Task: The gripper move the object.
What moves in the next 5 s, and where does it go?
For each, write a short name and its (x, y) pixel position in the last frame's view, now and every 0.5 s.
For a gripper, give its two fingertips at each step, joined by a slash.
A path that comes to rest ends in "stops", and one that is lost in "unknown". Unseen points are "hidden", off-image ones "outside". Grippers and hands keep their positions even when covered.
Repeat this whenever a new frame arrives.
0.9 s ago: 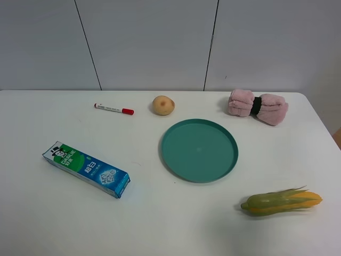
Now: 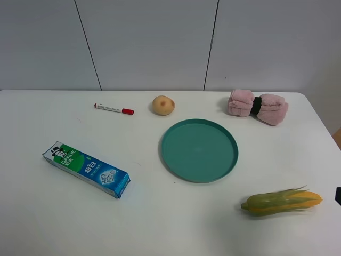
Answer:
corn cob with green husk: (281, 202) (281, 202) (281, 202) (281, 202) (281, 202) (281, 204) (281, 203) (280, 193) (272, 168) (244, 138) (216, 109)
black robot gripper: outside (309, 194)/(332, 163) (300, 202)/(306, 168) (288, 209)/(287, 169) (287, 213)/(281, 177) (288, 226)/(283, 191) (284, 219)/(284, 193) (280, 204)/(283, 184) (270, 179)/(274, 160) (241, 150)/(248, 133) (211, 122)/(223, 107)

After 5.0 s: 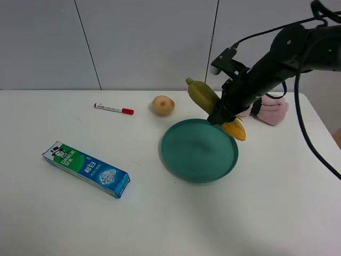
corn cob with green husk: (216, 109) (200, 132) (196, 144) (192, 156) stops
black robot gripper: (211, 122)/(223, 107) (199, 147)/(207, 129) (208, 123)/(207, 109) (219, 97)/(208, 87) outside outside outside outside outside outside outside

